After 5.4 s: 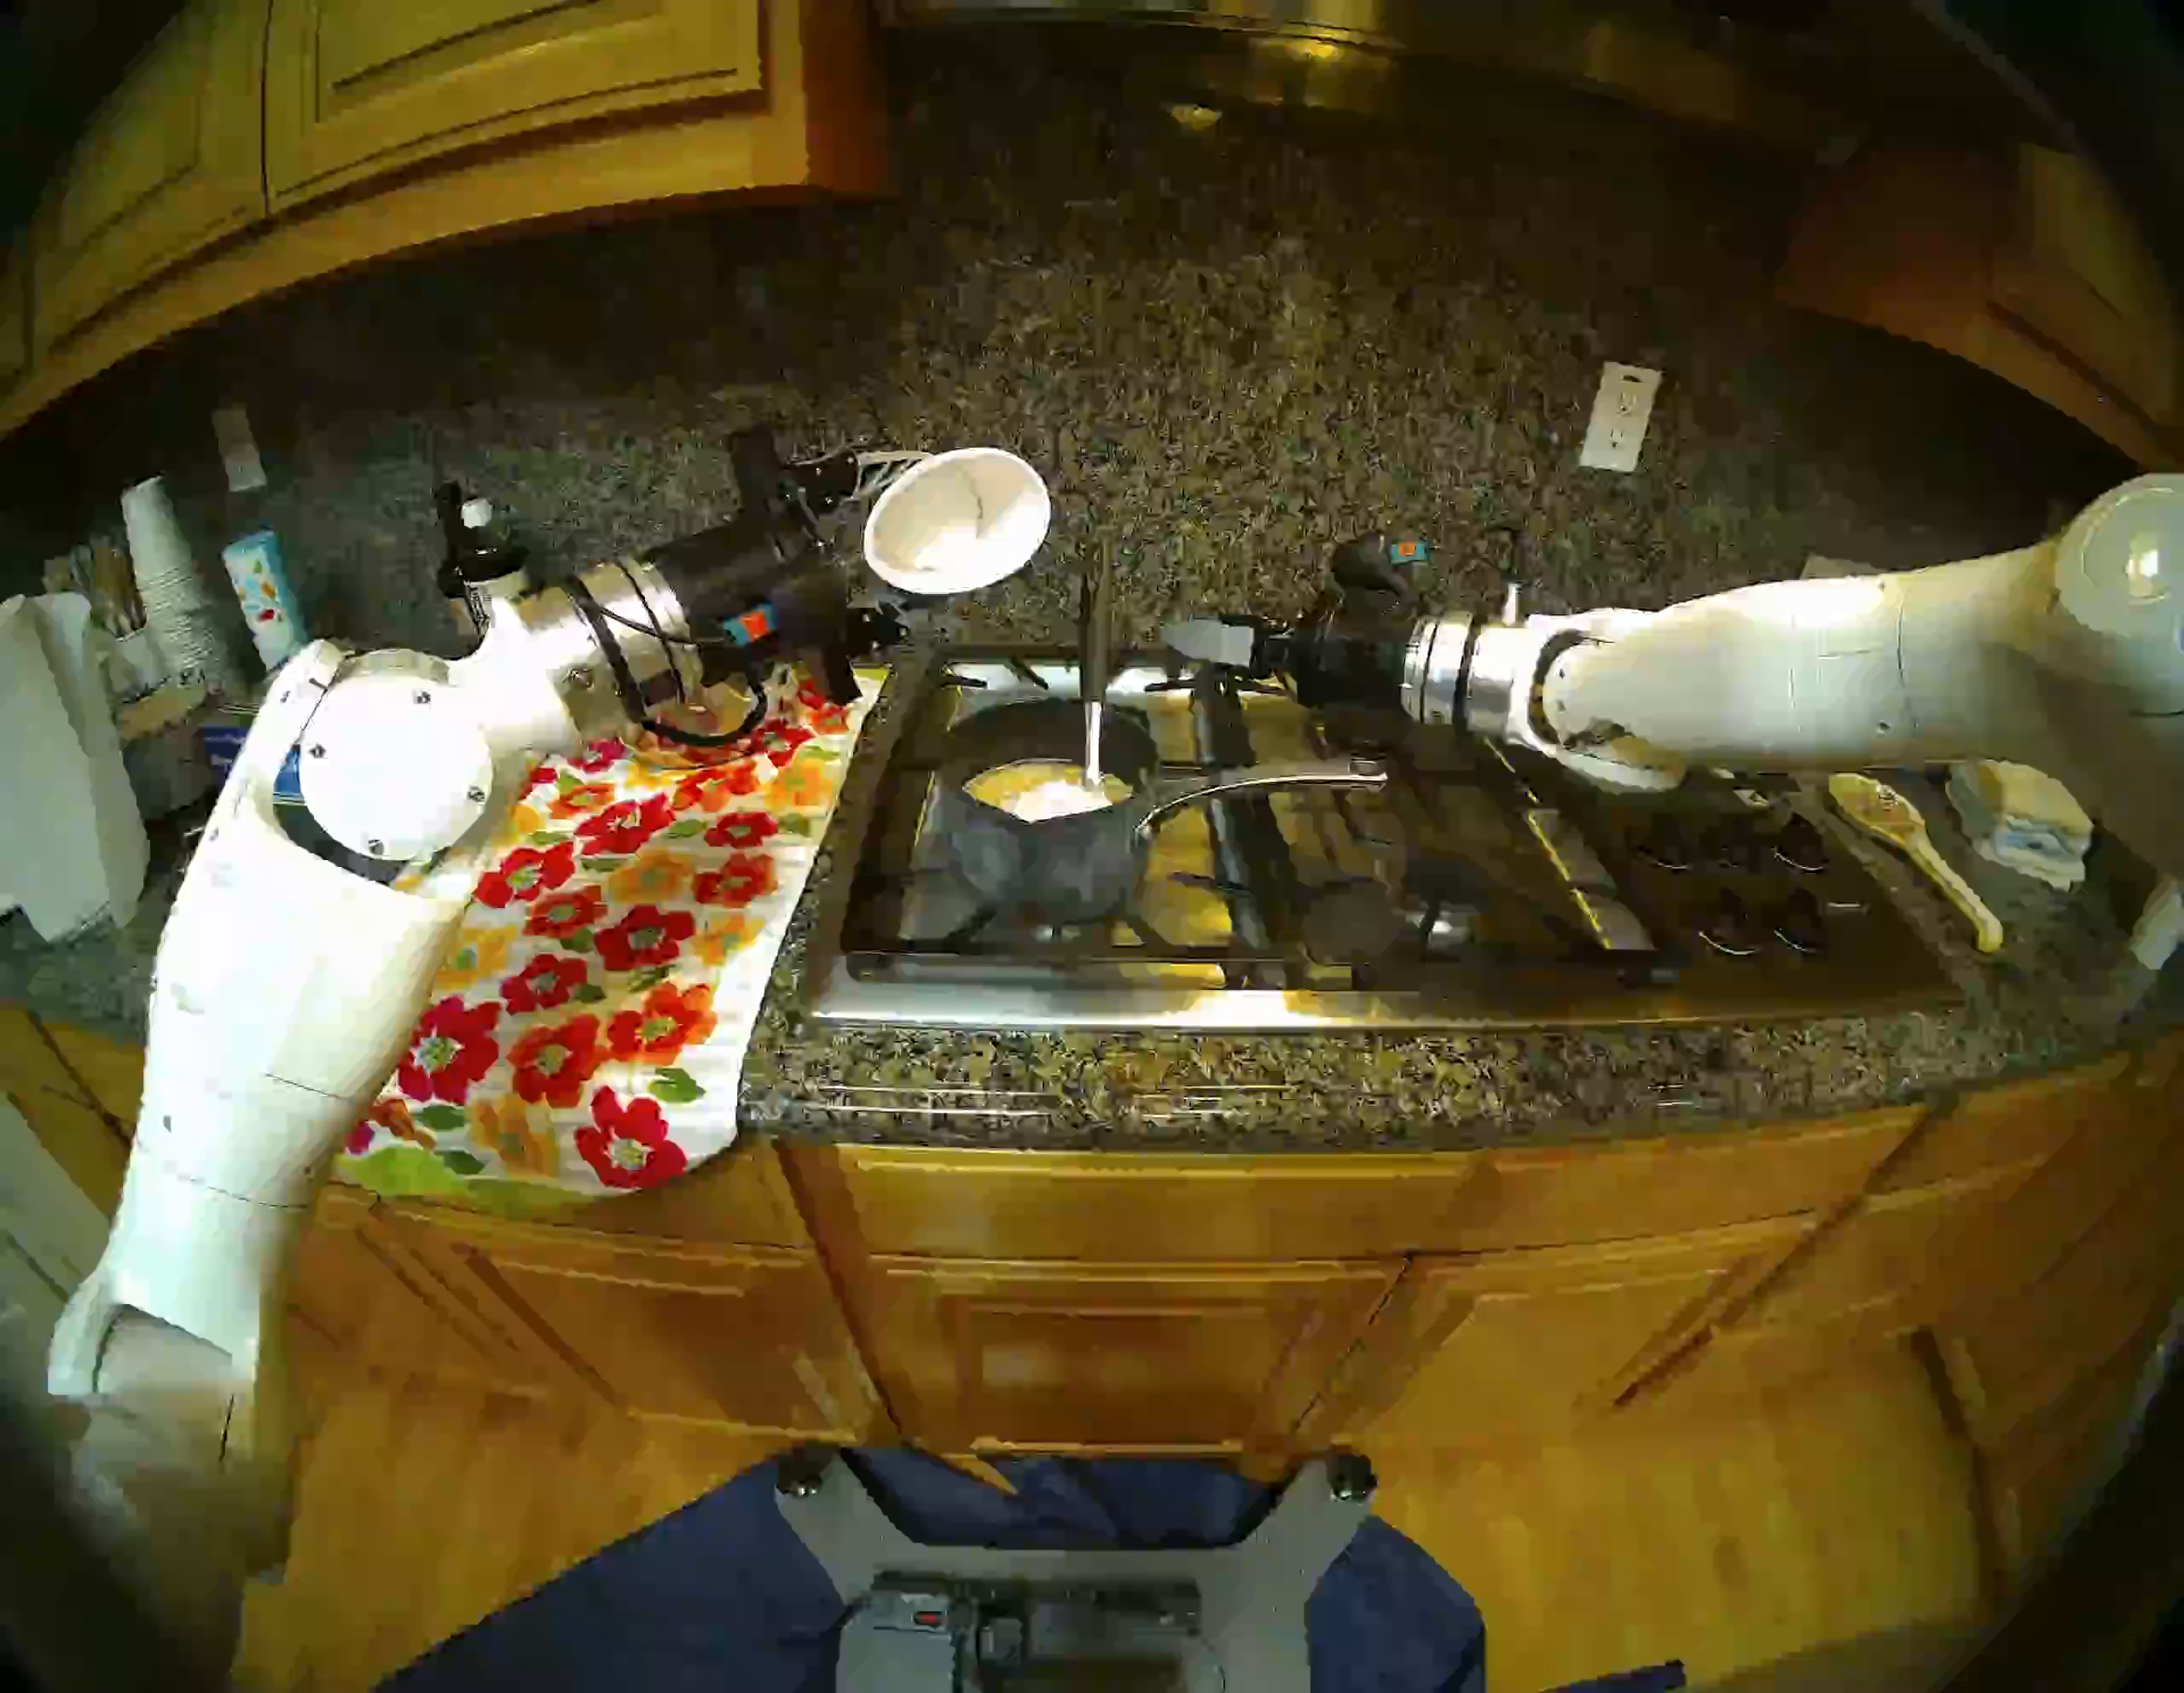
white paper oatmeal cup: (949, 526) (863, 548) (749, 619) (650, 688) (597, 746) (563, 792) (545, 819) (541, 845) (540, 864) stops
robot's left gripper: (884, 489)/(909, 574) (813, 518)/(846, 600) (682, 599)/(713, 667) (585, 665)/(611, 726) (537, 728)/(563, 789) (503, 770)/(530, 824) (485, 802)/(512, 854) (477, 837)/(505, 887) (485, 849)/(512, 899) (487, 857)/(512, 907) (487, 869)/(514, 926)

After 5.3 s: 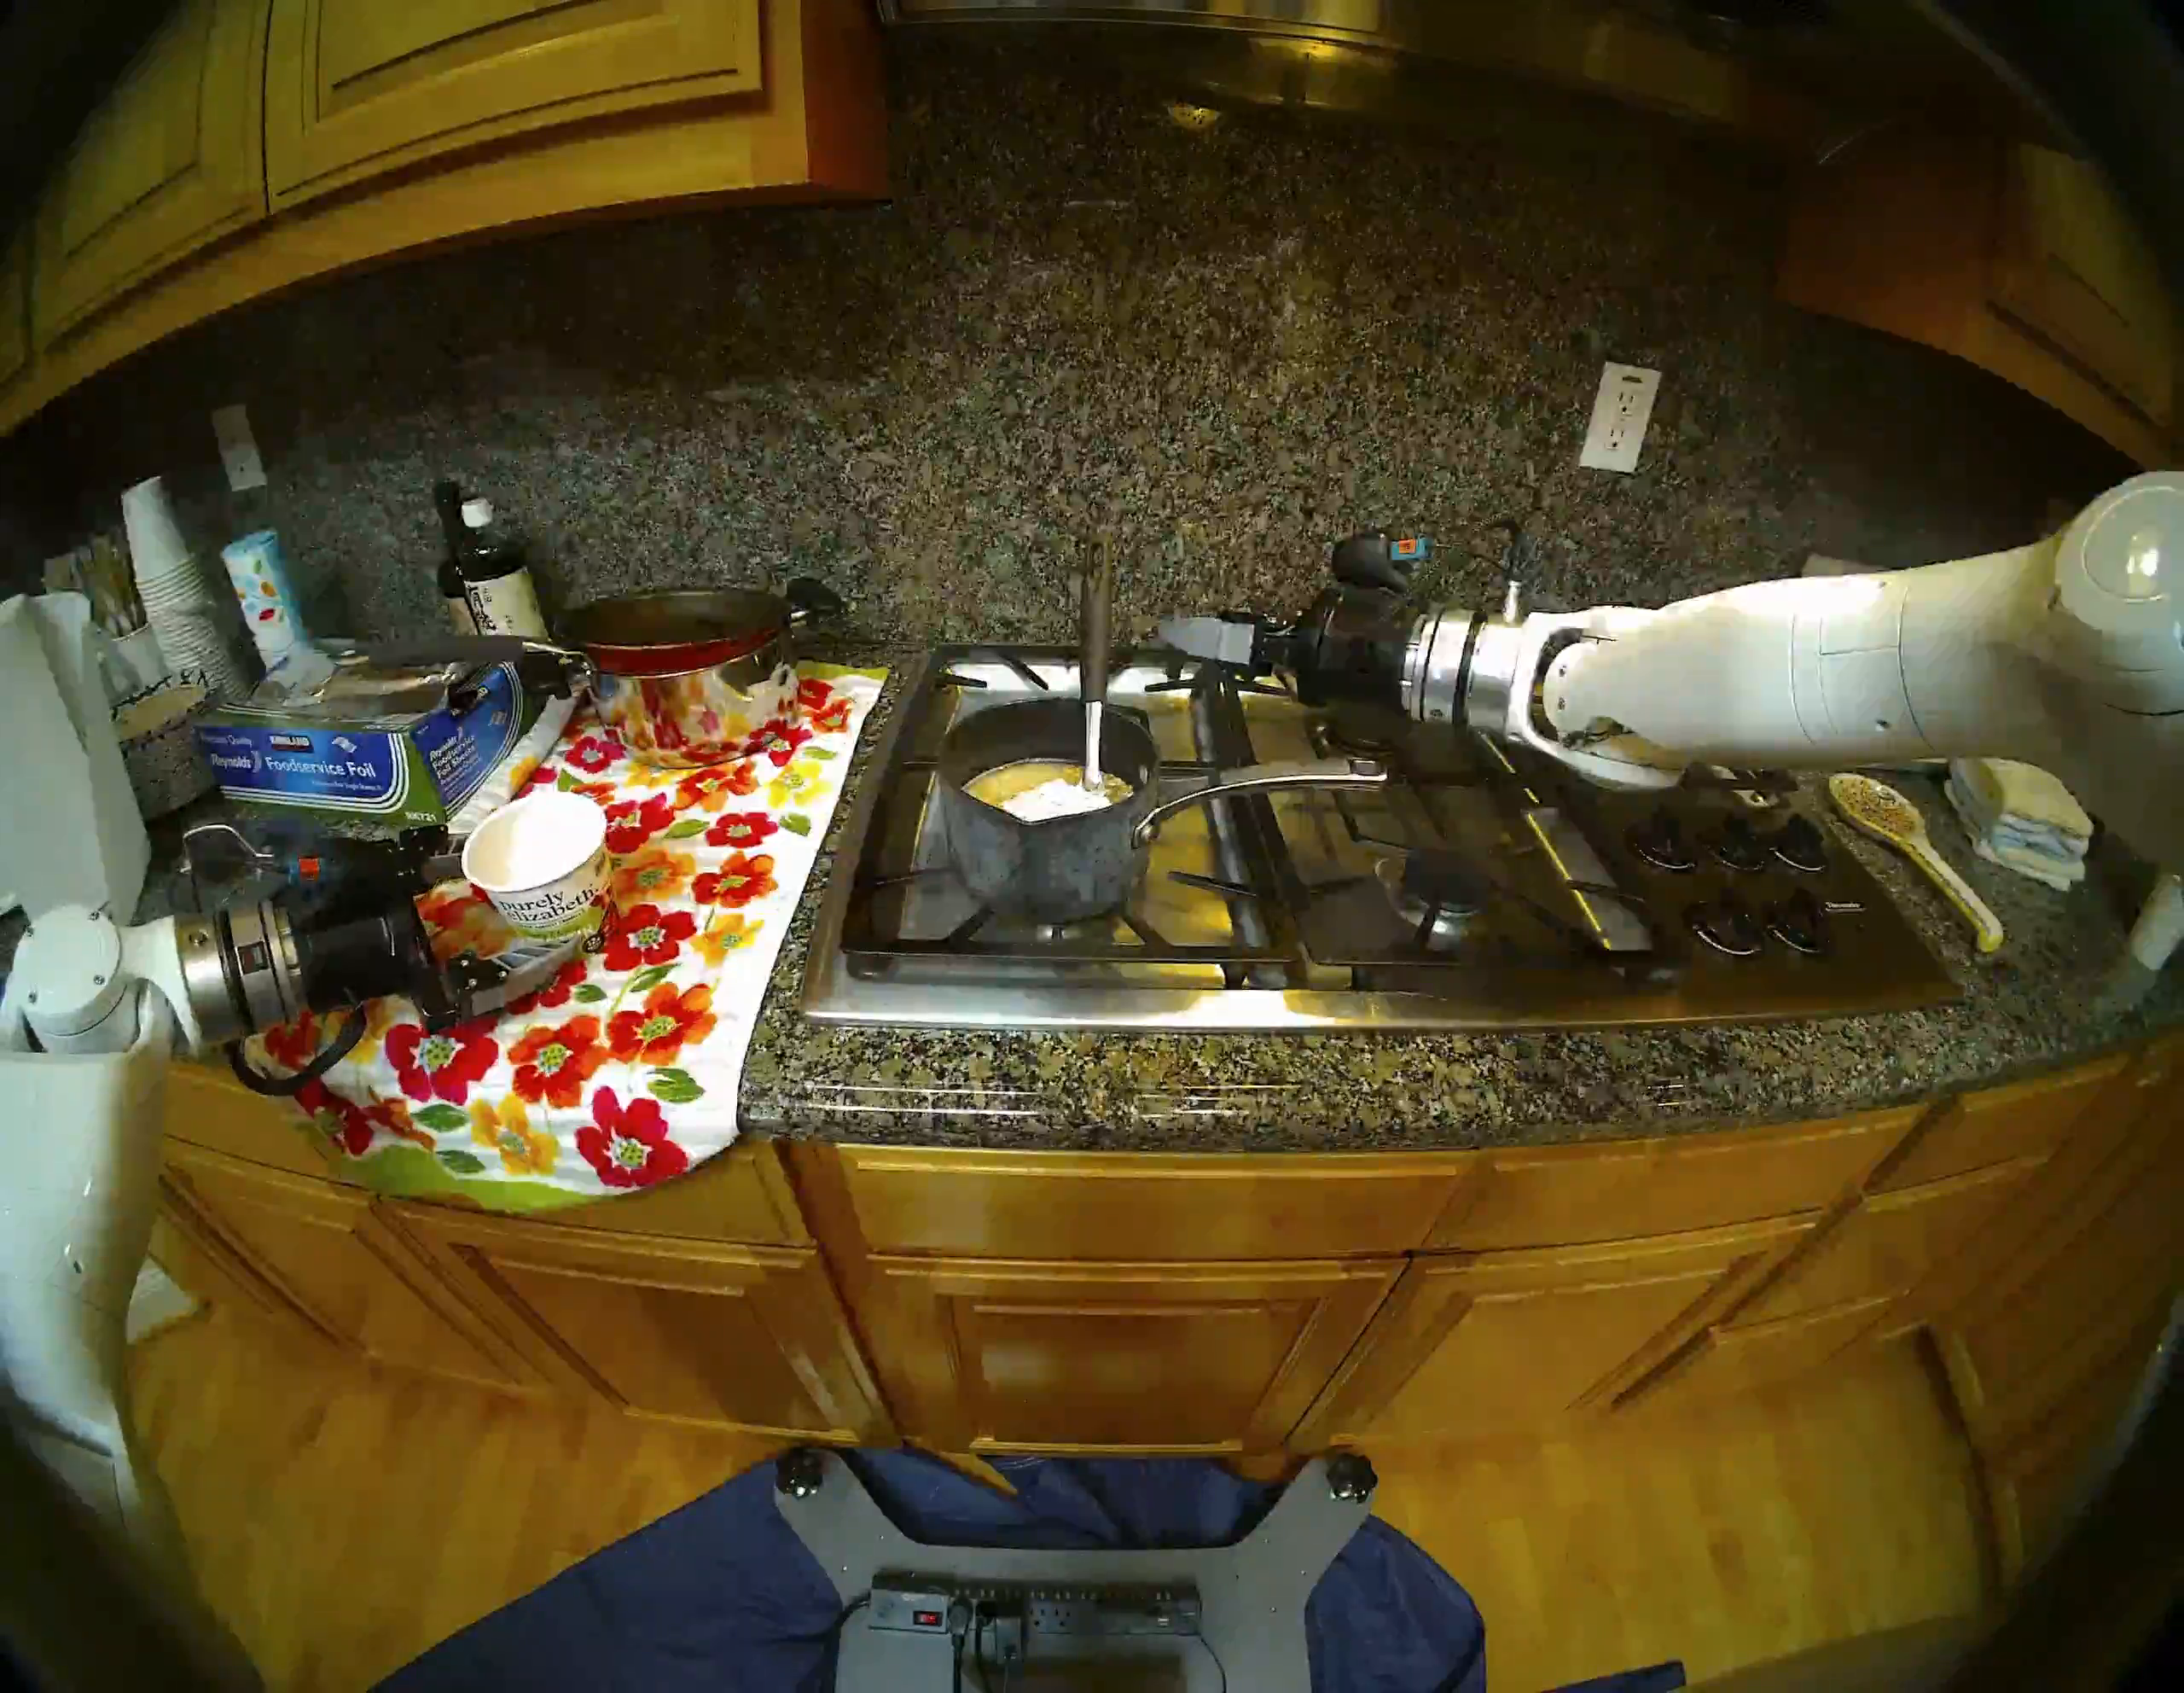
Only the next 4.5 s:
robot's left gripper: (482, 864)/(520, 948) (469, 873)/(507, 961) (451, 878)/(488, 968) (423, 878)/(459, 971) (389, 859)/(424, 956) (375, 846)/(413, 943) stops
robot's right gripper: (1253, 637)/(1213, 636) (1253, 637)/(1213, 636) (1253, 637)/(1214, 636) (1253, 637)/(1214, 636) (1253, 637)/(1214, 636) (1253, 637)/(1214, 636) (1267, 614)/(1228, 612) (1209, 622)/(1171, 618) (1165, 620)/(1124, 615) (1142, 611)/(1101, 607)

